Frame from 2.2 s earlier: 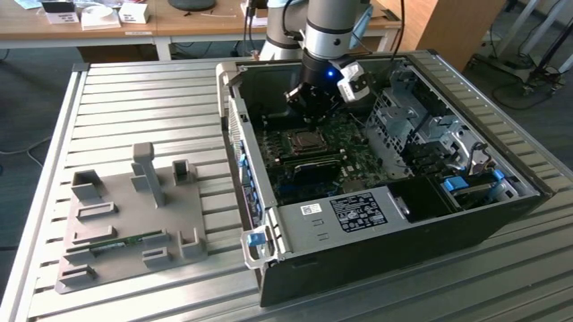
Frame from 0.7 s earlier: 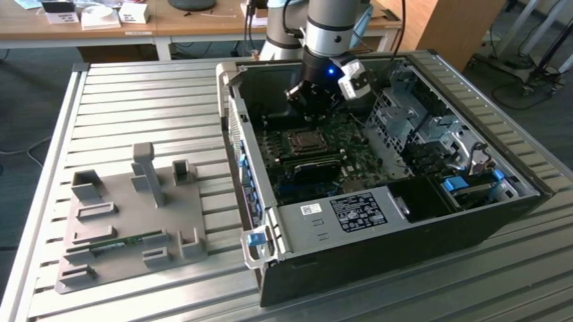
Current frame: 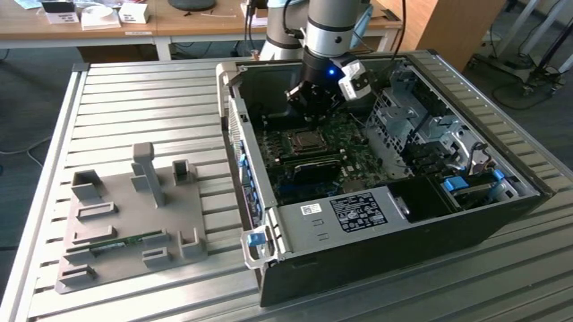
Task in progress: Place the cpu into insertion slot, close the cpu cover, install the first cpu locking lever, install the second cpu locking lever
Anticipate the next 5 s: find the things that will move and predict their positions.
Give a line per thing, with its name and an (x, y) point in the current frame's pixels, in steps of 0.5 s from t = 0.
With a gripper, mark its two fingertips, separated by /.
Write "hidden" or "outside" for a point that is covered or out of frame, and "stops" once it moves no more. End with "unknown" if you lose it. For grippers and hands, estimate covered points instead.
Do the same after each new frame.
gripper: (313, 127)/(313, 127) (314, 126)/(313, 126) (314, 126)/(313, 126) (314, 126)/(313, 126) (314, 127)/(314, 127) (317, 132)/(316, 132) (318, 134)/(318, 134) stops

